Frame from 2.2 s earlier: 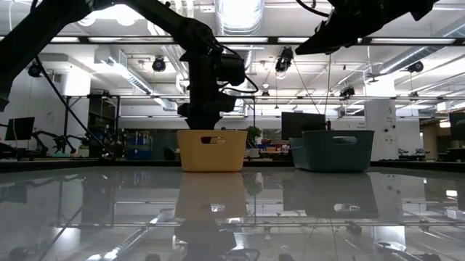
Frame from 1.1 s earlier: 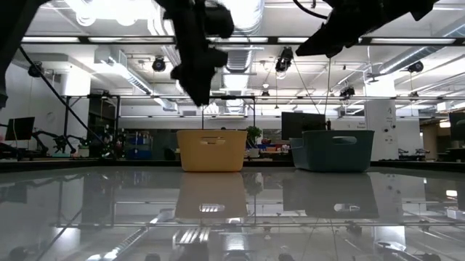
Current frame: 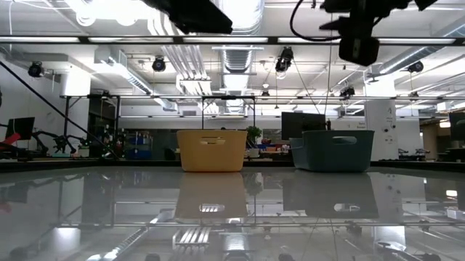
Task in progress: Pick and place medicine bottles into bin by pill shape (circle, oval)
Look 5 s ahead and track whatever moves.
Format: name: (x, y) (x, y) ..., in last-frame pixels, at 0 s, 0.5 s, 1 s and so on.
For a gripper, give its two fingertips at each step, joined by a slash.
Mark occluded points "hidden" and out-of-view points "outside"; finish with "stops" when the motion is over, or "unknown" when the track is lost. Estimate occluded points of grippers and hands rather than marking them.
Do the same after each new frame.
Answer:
clear bottle of pink pills: hidden hidden hidden hidden hidden hidden hidden hidden hidden (456, 93) (380, 74)
robot's left gripper: (229, 28)/(228, 22) (224, 24)/(223, 19) (223, 27)/(222, 22) (221, 30)/(220, 26) (221, 30)/(220, 26) (221, 30)/(220, 26) (221, 31)/(220, 26) (221, 31)/(220, 26) (220, 33)/(218, 29) (215, 42)/(213, 39) (209, 47)/(206, 44)
robot's right gripper: (321, 10)/(321, 28) (366, 2)/(372, 22) outside outside outside outside outside outside outside outside (366, 55)/(373, 64)

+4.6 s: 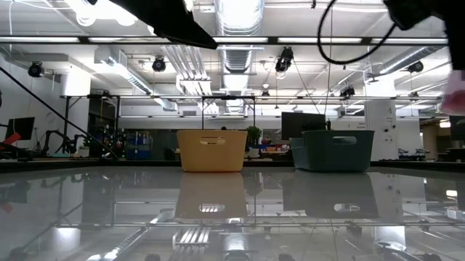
clear bottle of pink pills: (456, 93) (352, 68) (291, 47) (260, 24) (236, 27) (225, 47) (216, 68) (209, 96) (208, 121) (212, 136) (212, 141)
robot's left gripper: (214, 45)/(211, 42) (209, 46)/(205, 43) (199, 47)/(195, 44) (186, 31)/(183, 28) (180, 28)/(177, 24) (175, 28)/(172, 25) (168, 28)/(166, 26) (162, 27)/(161, 25) stops
robot's right gripper: outside (344, 53)/(350, 61) (291, 41)/(296, 49) (263, 16)/(267, 24) (238, 20)/(242, 27) (218, 30)/(223, 36) (216, 60)/(221, 65) (209, 90)/(214, 93) (207, 116)/(211, 118) (205, 133)/(210, 134) (204, 142)/(208, 143)

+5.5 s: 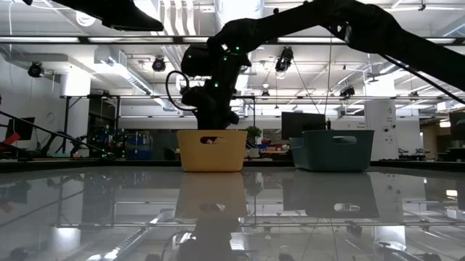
robot's left gripper: (162, 27)/(161, 25) (162, 27)/(161, 25) (162, 27)/(161, 25) (162, 28)/(161, 25) (163, 30)/(162, 26) (179, 28)/(178, 23) (196, 31)/(198, 23) (194, 14)/outside outside outside outside
robot's right gripper: (201, 145)/(206, 146) (198, 145)/(206, 147) (198, 133)/(206, 135) (215, 85)/(221, 91) (234, 55)/(236, 64) (236, 49)/(236, 57) (258, 22)/(255, 27) (270, 10)/(266, 13) (273, 9)/(269, 12) (272, 7)/(268, 9) (272, 6)/(268, 8)

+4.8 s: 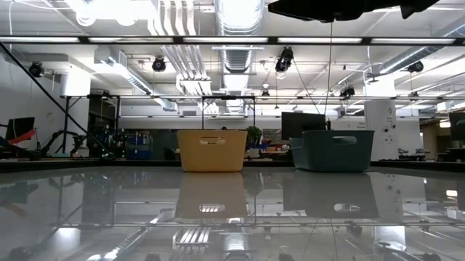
clear bottle of brown pills: hidden hidden hidden hidden hidden hidden hidden hidden (182, 56) (202, 60) (219, 68)
robot's left gripper: outside outside outside outside outside outside outside (98, 48)/(102, 38) (173, 52)/(176, 45) (194, 60)/(196, 57) (214, 58)/(216, 56)
robot's right gripper: (272, 6)/(268, 8) (272, 7)/(268, 9) (272, 7)/(268, 9) (272, 7)/(268, 9) (272, 7)/(268, 10) (272, 8)/(268, 10) (286, 22)/(282, 22) (310, 12)/(306, 13) (313, 11)/(309, 13) (314, 13)/(309, 15) (314, 15)/(309, 18)

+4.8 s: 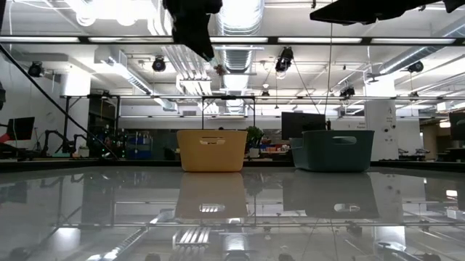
clear bottle of brown pills: (214, 63) (228, 74) (225, 99) (212, 119) (208, 128) (206, 135) (209, 137) (209, 141) stops
robot's left gripper: (206, 60)/(208, 57) (222, 62)/(224, 60) (220, 91)/(224, 92) (201, 116)/(203, 117) (202, 120)/(204, 121) (201, 130)/(203, 131) (203, 130)/(205, 132) (204, 135)/(205, 136) stops

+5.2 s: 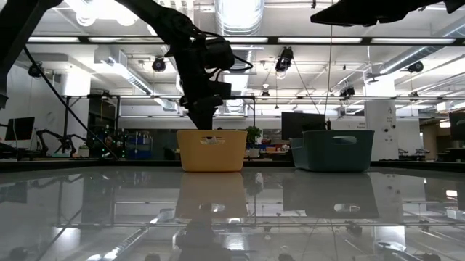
robot's left gripper: (205, 134)/(207, 135) (203, 136)/(205, 137) (204, 137)/(207, 138) (205, 137)/(207, 138) (205, 137)/(208, 138) (206, 136)/(210, 137) (210, 120)/(214, 121) (211, 60)/(213, 57) (164, 42)/(163, 37) (135, 51)/(131, 46) (117, 53)/(115, 51)
robot's right gripper: (315, 18)/(310, 20) (315, 18)/(310, 20) (315, 18)/(310, 20) (315, 19)/(310, 20) (315, 19)/(310, 20) (315, 19)/(310, 20) (315, 20)/(310, 21) (328, 16)/(322, 18) (338, 18)/(331, 20) (354, 17)/(347, 20) (361, 35)/(358, 37)

